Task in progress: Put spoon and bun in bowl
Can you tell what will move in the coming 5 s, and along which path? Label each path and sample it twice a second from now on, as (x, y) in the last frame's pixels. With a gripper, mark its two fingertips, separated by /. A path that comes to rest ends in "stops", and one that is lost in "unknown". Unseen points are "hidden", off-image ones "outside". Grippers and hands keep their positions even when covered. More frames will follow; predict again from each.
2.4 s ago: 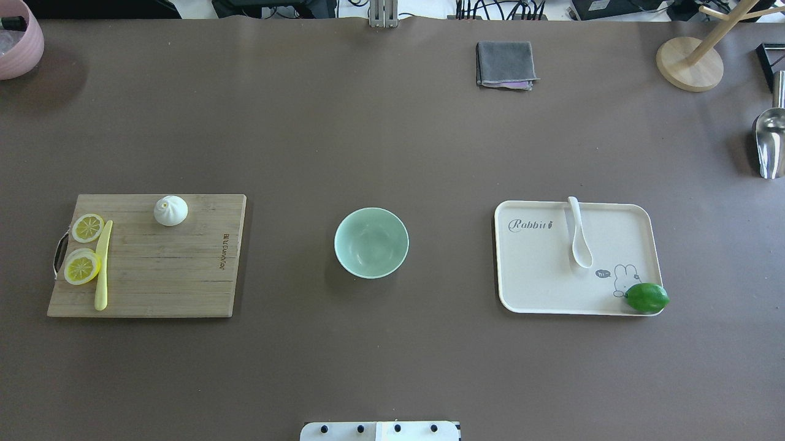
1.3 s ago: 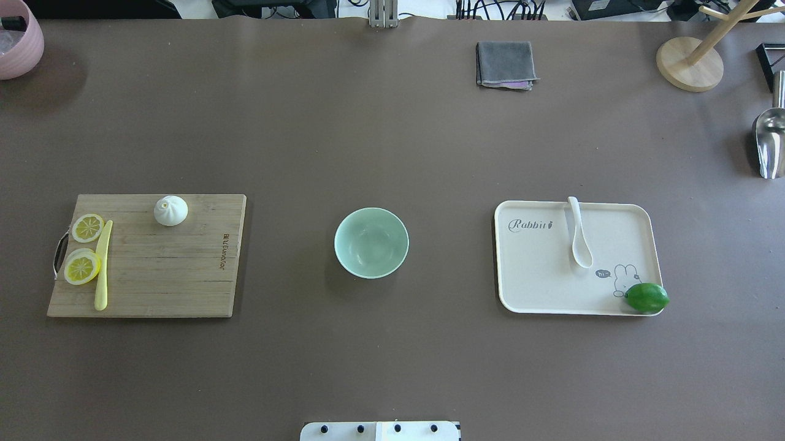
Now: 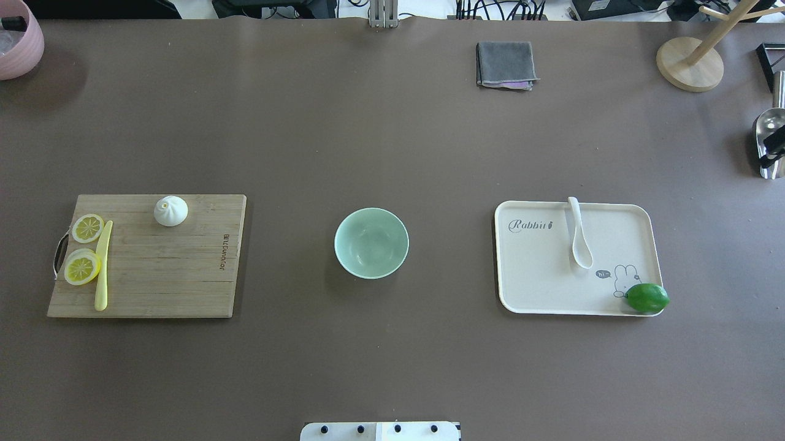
white ceramic spoon: (580, 235) (580, 235) (580, 235) (580, 235) (580, 235) (580, 235) (576, 233) (548, 232) (506, 245) (462, 259) (431, 261)
robot's left gripper: outside outside outside/(46, 170) (22, 167)/(70, 163) (23, 167)/(71, 163) (23, 167)/(71, 163) (39, 173)/(87, 167) (94, 203)/(142, 197) (133, 216)/(176, 214) (158, 218)/(185, 218) (168, 220)/(177, 220)
robot's right gripper: (762, 167)/outside (672, 169)/(720, 173) (600, 187)/(647, 194) (575, 209)/(619, 214) (563, 224)/(602, 226) (565, 229)/(589, 230) (569, 228)/(577, 228) (540, 221)/(549, 223) (492, 238)/(500, 241) (458, 246)/(467, 250) (432, 247)/(440, 252)

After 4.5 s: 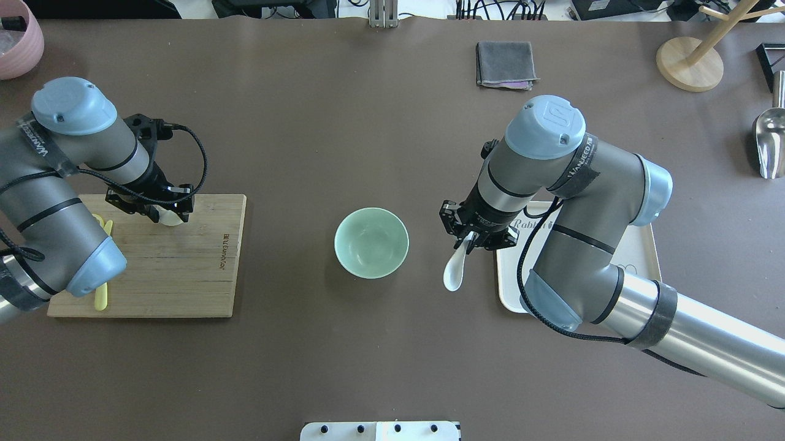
white ceramic spoon: (460, 260) (430, 261) (401, 264) (398, 255) (393, 249) (387, 244) (384, 241) (384, 240) (383, 237) stops
white steamed bun: (171, 211) (173, 211) (173, 211) (176, 208) (213, 214) (253, 221) (295, 234) (334, 250) (362, 256) (379, 255) (384, 253)
robot's left gripper: (158, 218)/(185, 218) (169, 220)/(176, 220) (169, 220)/(175, 220) (171, 218)/(175, 218) (192, 215)/(196, 214) (244, 225)/(248, 224) (295, 240)/(299, 239) (334, 262)/(338, 260) (362, 274)/(367, 272) (320, 278)/(363, 262) (212, 223)/(264, 220)
robot's right gripper: (457, 247)/(465, 250) (431, 247)/(439, 252) (407, 249)/(414, 255) (403, 240)/(410, 246) (403, 231)/(410, 238) (396, 222)/(403, 231) (409, 180)/(435, 215) (465, 147)/(497, 185) (503, 137)/(539, 173) (545, 136)/(584, 166) (604, 140)/(650, 158)

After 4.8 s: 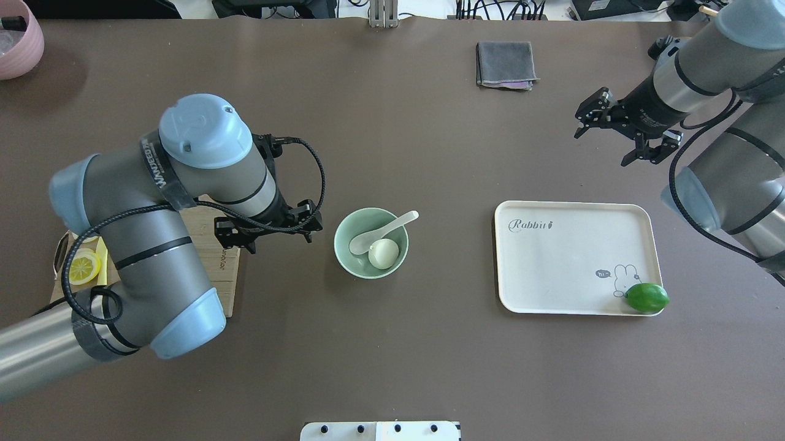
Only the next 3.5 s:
robot's left gripper: (255, 248)/(306, 238) (138, 189)/(190, 193) (19, 154)/(69, 166) outside/(0, 150) outside outside outside outside
robot's right gripper: (579, 137)/(621, 162) (653, 143)/(703, 149) (739, 146)/outside outside outside outside outside outside

